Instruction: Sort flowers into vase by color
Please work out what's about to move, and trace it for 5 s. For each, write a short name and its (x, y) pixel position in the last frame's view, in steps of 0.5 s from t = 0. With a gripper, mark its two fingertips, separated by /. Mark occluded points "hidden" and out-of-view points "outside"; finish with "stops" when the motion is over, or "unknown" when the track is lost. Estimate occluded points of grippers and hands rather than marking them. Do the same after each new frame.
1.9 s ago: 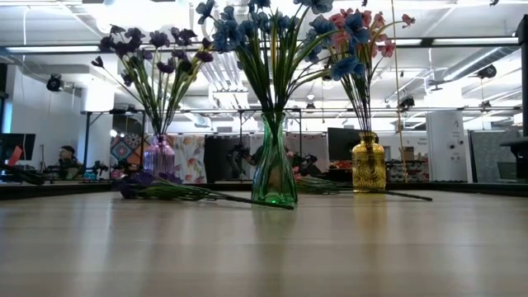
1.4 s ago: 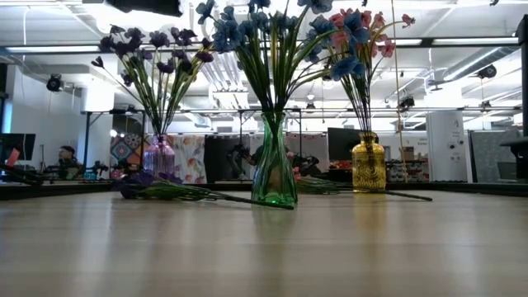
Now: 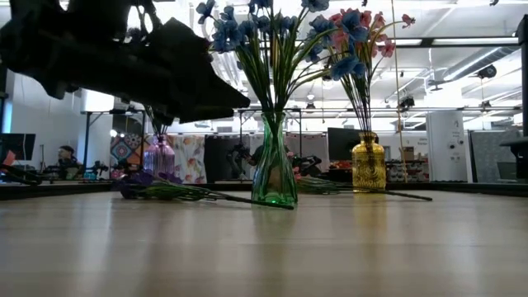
blue flower bunch: (272, 15) (274, 10) (276, 8) (276, 8) (277, 9) (279, 14) (281, 18) (284, 26) (285, 29) (281, 34) (278, 37)
robot's left gripper: (233, 112)/(247, 103) (255, 134)/(271, 130) (268, 136)/(286, 132) (272, 132)/(288, 128) (274, 132)/(284, 130) (275, 134)/(282, 132) stops
robot's right gripper: outside outside outside outside outside (257, 6)/(257, 7) (260, 29)/(261, 30) (263, 44)/(263, 44) (263, 46)/(264, 47) (259, 39)/(266, 45) (254, 17)/(264, 27)

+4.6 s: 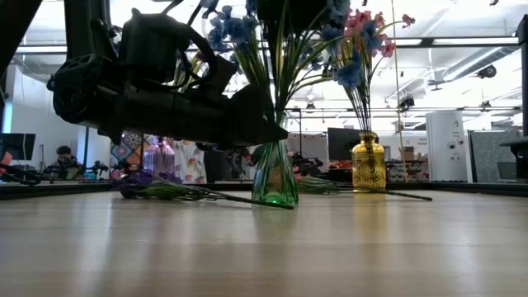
blue flower bunch: (280, 35) (278, 38) (275, 41) (273, 45) (271, 52) (268, 56) (267, 57) (266, 57) stops
robot's left gripper: (275, 137)/(282, 135) (274, 137)/(282, 136) (274, 138)/(282, 138) (274, 139)/(282, 138) (274, 139)/(282, 138) (269, 138)/(279, 137) (264, 136)/(281, 132) (262, 130)/(278, 125) (239, 122)/(253, 120) (200, 122)/(207, 123) (167, 133)/(161, 121)
robot's right gripper: (257, 32)/(266, 40) (255, 18)/(263, 27) (262, 30)/(262, 30) (266, 43)/(267, 43) (263, 56)/(263, 56) (263, 50)/(267, 52) (264, 31)/(273, 39) (267, 24)/(277, 35) (283, 8)/(293, 22) outside outside

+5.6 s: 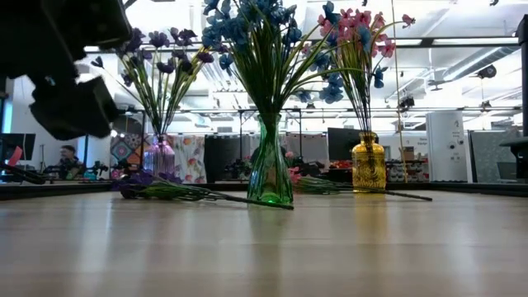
pink flower bunch: (330, 186) (330, 186) (330, 186) (331, 186) (331, 187) (332, 187) (358, 189) (367, 190) stops
robot's left gripper: (100, 131)/(66, 82) (112, 127)/(83, 77) (116, 157)/(92, 118) (130, 136)/(98, 94) (160, 124)/(132, 91) (169, 121)/(143, 92) (162, 119)/(138, 84) (160, 119)/(134, 84) (156, 122)/(129, 88) (165, 121)/(139, 92) (175, 115)/(155, 91)
robot's right gripper: outside (448, 117)/(460, 120) (402, 179)/(415, 174) (377, 196)/(391, 192) (378, 203)/(387, 202) (382, 214)/(383, 214) (481, 207)/(483, 208) (451, 182)/(459, 184) (364, 183)/(377, 184) (366, 207)/(375, 206) (373, 222)/(379, 220)

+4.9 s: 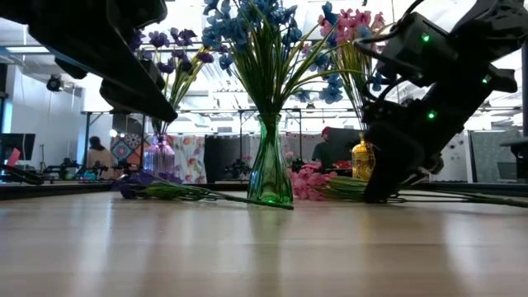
pink flower bunch: (367, 190) (356, 186) (363, 123) (365, 87) (362, 36) (395, 7) (398, 4) hidden hidden hidden hidden
robot's left gripper: (171, 115)/(150, 91) (173, 104)/(154, 81) (169, 110)/(151, 87) (167, 98)/(150, 71) (182, 9)/outside outside outside outside outside outside outside
robot's right gripper: (369, 221)/(377, 219) (374, 213)/(375, 213) (368, 140)/(368, 140) (365, 104)/(365, 104) (347, 55)/(347, 55) (335, 1)/(335, 1) outside outside outside outside outside

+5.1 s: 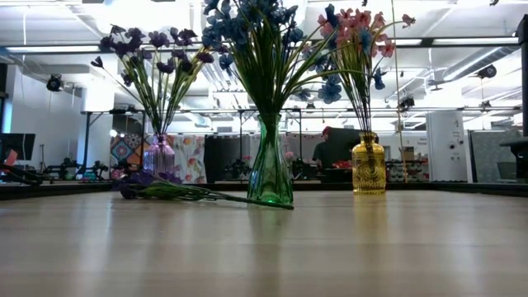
pink flower bunch: hidden hidden hidden hidden (381, 11) (406, 25) (396, 21) (364, 12) (368, 10) (391, 16) (391, 23)
robot's right gripper: outside outside outside outside outside (383, 4)/(383, 4) (371, 22)/(371, 22) (342, 2)/(342, 2) (342, 15)/(342, 15) (374, 36)/(374, 36) (369, 44)/(369, 44)

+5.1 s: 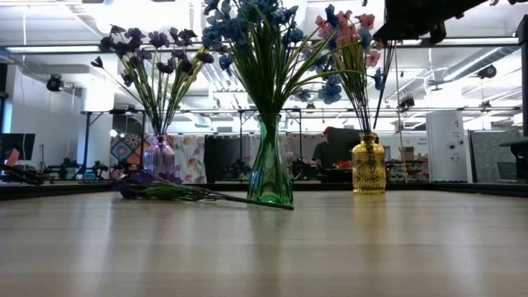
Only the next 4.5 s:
pink flower bunch: (390, 25) (389, 27) (389, 29) (389, 29) (389, 29) (389, 28) (389, 27) (388, 27) (384, 33) (380, 40)
robot's right gripper: (369, 47)/(369, 47) (368, 50)/(368, 50) (368, 51)/(368, 51) (368, 51)/(368, 51) (368, 51)/(368, 51) (368, 49)/(368, 49) (368, 50)/(368, 50) (368, 49)/(368, 49) (362, 59)/(362, 59) (358, 69)/(358, 69)

